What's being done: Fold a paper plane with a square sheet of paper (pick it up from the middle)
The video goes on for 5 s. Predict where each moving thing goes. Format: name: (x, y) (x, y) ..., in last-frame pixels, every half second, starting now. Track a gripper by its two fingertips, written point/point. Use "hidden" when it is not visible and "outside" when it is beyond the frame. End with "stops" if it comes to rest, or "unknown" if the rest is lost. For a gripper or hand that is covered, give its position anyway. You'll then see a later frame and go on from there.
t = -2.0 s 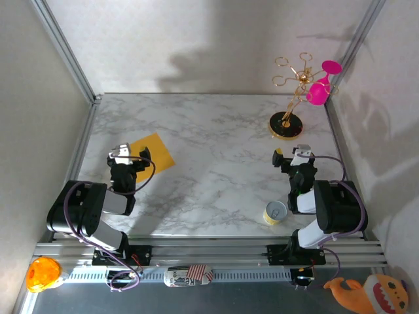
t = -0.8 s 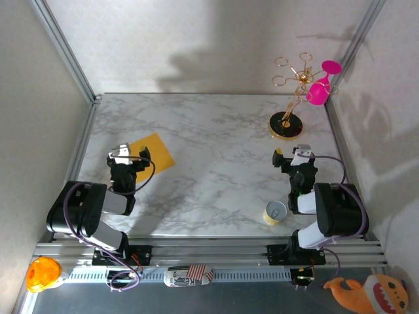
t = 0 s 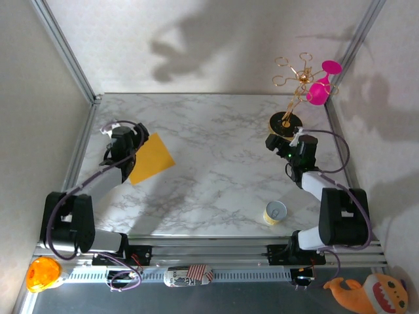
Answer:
orange square paper sheet: (146, 158) (146, 158) (175, 161) (197, 171) (205, 176) (205, 176) (205, 176) (207, 174) (209, 173) stops
robot's left gripper: (120, 140)/(138, 127) (138, 151)/(156, 140) (163, 151)/(181, 144) (203, 167)/(222, 161) (197, 161)/(218, 158) (197, 168)/(218, 170) (196, 170)/(217, 171) (196, 171)/(216, 171) (200, 170)/(212, 170) (212, 156)/(218, 154) (206, 162)/(210, 160)
robot's right gripper: (271, 137)/(287, 144) (261, 139)/(276, 147) (261, 139)/(276, 148) (260, 138)/(276, 147) (262, 134)/(280, 142) (261, 136)/(279, 145) (261, 137)/(278, 145) (260, 136)/(278, 144) (260, 136)/(278, 145) (256, 136)/(272, 145) (232, 152)/(240, 156)

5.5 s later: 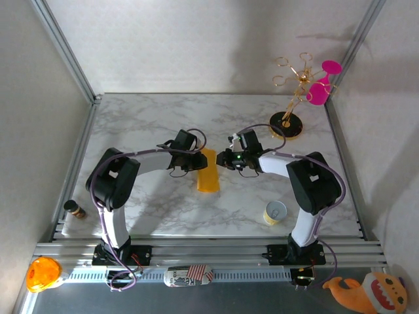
robot's left gripper: (202, 165)/(206, 165) (201, 167)/(205, 166) (189, 170)/(201, 166) (195, 173)/(205, 170) (194, 173)/(201, 171) stops

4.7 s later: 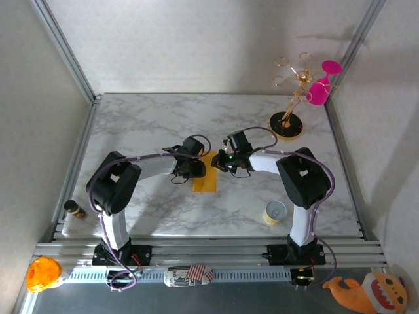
robot's left gripper: (193, 173)/(201, 173) (193, 173)/(201, 172) (182, 160)/(191, 156) (205, 163)/(207, 162) (206, 169)/(206, 169) (203, 170)/(203, 170) (184, 171)/(185, 171) (200, 173)/(201, 173) (188, 180)/(189, 179) (204, 175)/(204, 175) (193, 186)/(193, 186)

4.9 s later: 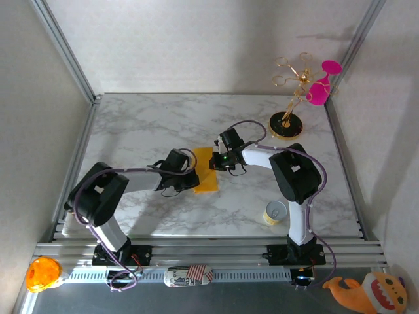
robot's left gripper: (197, 183)/(198, 183) (197, 178)/(197, 178) (200, 186)/(200, 186) (191, 195)/(192, 195) (202, 164)/(203, 164) (195, 166)/(195, 166) (194, 157)/(194, 156) (197, 161)/(197, 160) (186, 153)/(187, 152) (196, 152)/(196, 152) (182, 149)/(182, 148)

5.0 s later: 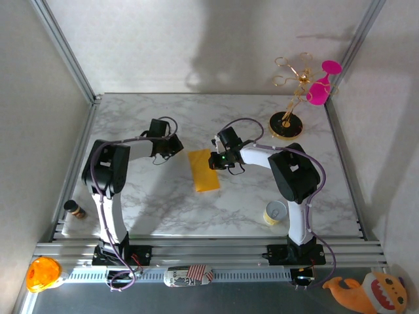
robot's left gripper: (181, 148)/(182, 148) (190, 150)/(191, 150) (193, 158)/(193, 158) (193, 158)/(193, 158) (193, 158)/(193, 158) (193, 158)/(193, 158) (194, 157)/(194, 157) (194, 157)/(194, 157) (194, 157)/(194, 157) (195, 149)/(199, 147) (180, 148)/(187, 142)
robot's right gripper: (213, 169)/(213, 169) (212, 166)/(212, 166) (212, 166)/(212, 166) (199, 165)/(200, 165) (195, 177)/(195, 177) (200, 183)/(200, 183) (204, 192)/(204, 192) (196, 181)/(196, 181) (202, 192)/(202, 192) (212, 164)/(212, 164) (210, 169)/(211, 169)

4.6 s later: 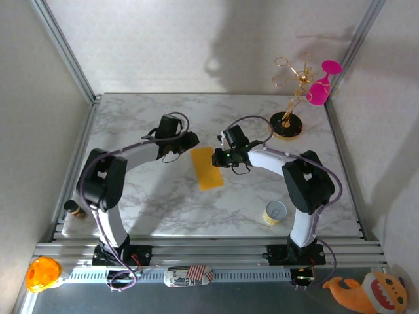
robot's left gripper: (192, 144)/(198, 141) (180, 152)/(187, 145) (199, 160)/(204, 155) (202, 161)/(205, 158) (200, 162)/(203, 159) (200, 162)/(203, 159) (200, 162)/(203, 159) (200, 162)/(203, 160) (201, 155)/(205, 153) (200, 160)/(202, 158) (200, 160)/(202, 158)
robot's right gripper: (213, 163)/(214, 163) (210, 169)/(212, 169) (213, 158)/(218, 161) (221, 170)/(229, 174) (220, 175)/(227, 178) (217, 180)/(223, 183) (216, 180)/(220, 181) (219, 180)/(220, 180) (224, 183)/(224, 183) (221, 181)/(221, 181) (212, 175)/(213, 175)

